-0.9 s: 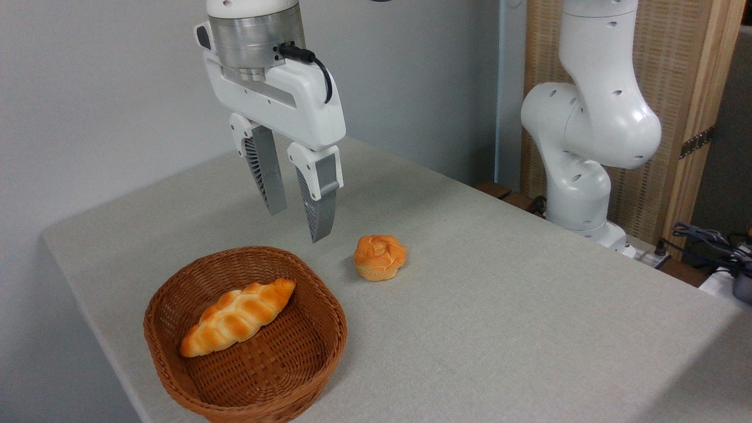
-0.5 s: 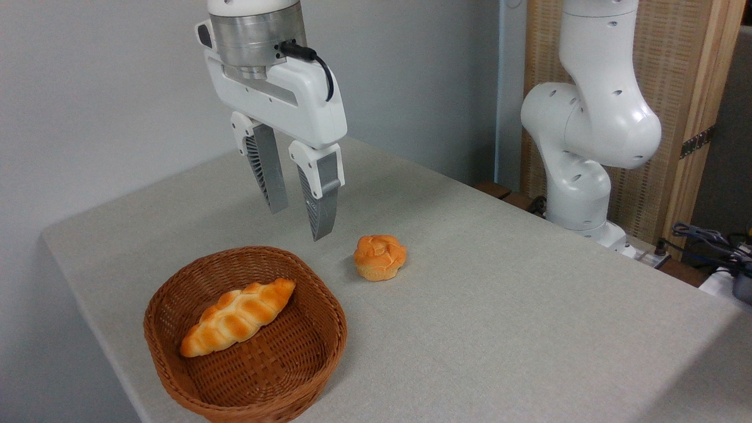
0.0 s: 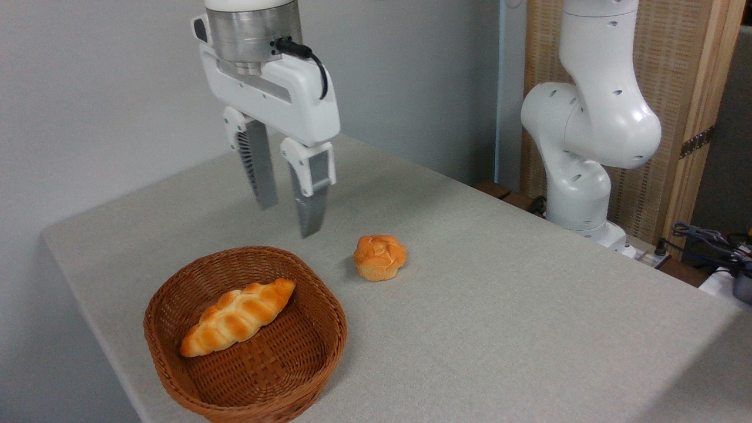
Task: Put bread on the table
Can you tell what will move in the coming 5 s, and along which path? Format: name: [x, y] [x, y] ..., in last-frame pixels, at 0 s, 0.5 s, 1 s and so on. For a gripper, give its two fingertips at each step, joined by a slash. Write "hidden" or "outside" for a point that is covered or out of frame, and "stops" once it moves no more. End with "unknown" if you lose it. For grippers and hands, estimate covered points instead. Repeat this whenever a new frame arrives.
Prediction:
long golden braided bread: [237, 316] [237, 316] [237, 316] [237, 316] [237, 316] [237, 316] [235, 313] [255, 280] [336, 243] [418, 261] [433, 278]
white gripper with grey fingers: [268, 207]/[309, 235] [230, 233]/[268, 267] [208, 262]/[246, 298] [212, 286]/[249, 319] [216, 297]/[250, 328] [221, 303]/[250, 331] [222, 302]/[246, 326] [243, 267]/[265, 287] [324, 229]/[344, 247] [403, 253]/[423, 268] [418, 274]/[438, 288]

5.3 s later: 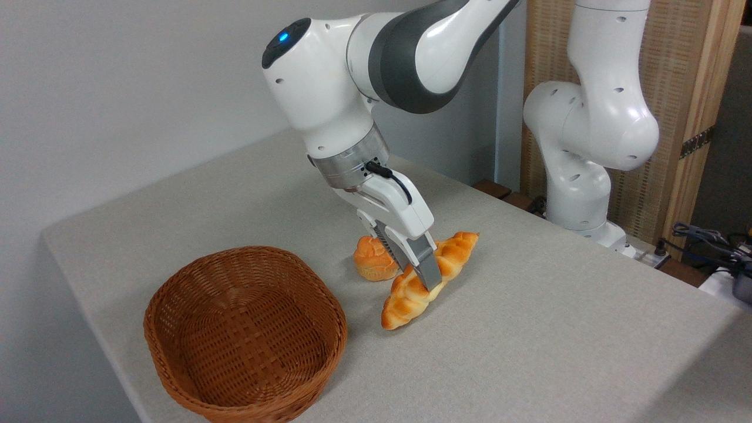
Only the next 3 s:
long golden braided bread: [428, 278] [436, 293] stops
white gripper with grey fingers: [414, 274]/[434, 288] [402, 268]/[438, 293] [330, 242]/[368, 268] [284, 215]/[327, 242] [281, 208]/[323, 235] [278, 202]/[320, 229] [276, 202]/[318, 229]

